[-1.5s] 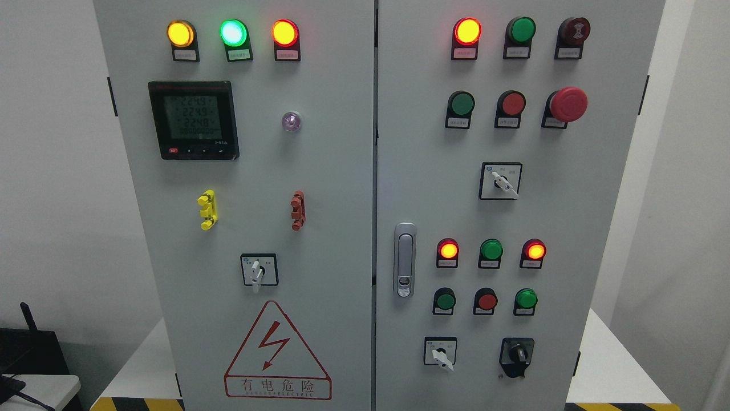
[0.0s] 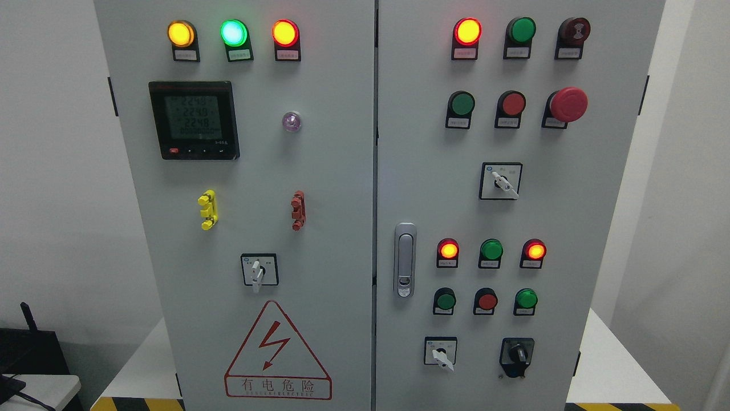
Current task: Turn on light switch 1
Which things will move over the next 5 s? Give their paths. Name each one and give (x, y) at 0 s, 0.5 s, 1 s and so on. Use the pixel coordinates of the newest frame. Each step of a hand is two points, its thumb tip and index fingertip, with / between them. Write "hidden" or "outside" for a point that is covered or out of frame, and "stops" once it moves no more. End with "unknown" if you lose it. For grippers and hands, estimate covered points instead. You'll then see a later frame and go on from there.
robot's left hand: outside outside outside outside outside outside outside outside outside (232, 378) (249, 349)

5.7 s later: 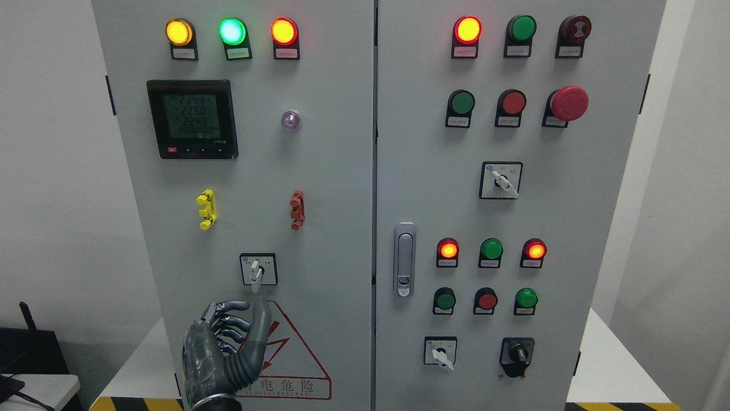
robot hand: (260, 298)/(248, 305) (261, 292)/(248, 298) (263, 283)/(249, 289) (264, 276)/(250, 285) (266, 271)/(251, 283) stops

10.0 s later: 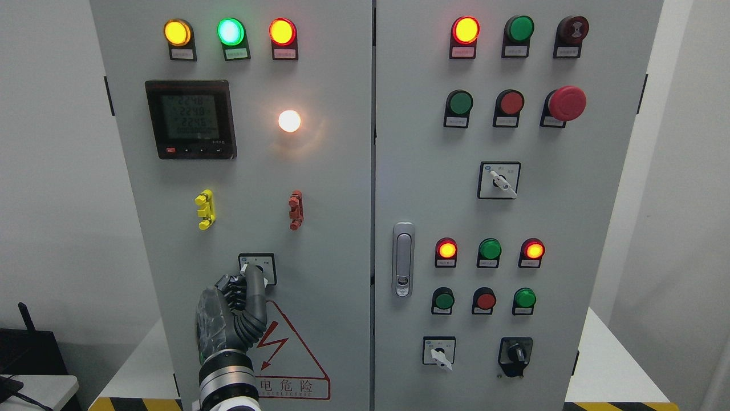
robot hand: (252, 265)/(249, 281) (251, 263)/(250, 282) (254, 261)/(248, 283) (257, 266)/(248, 288) (258, 292)/(248, 306) outside outside outside outside outside outside

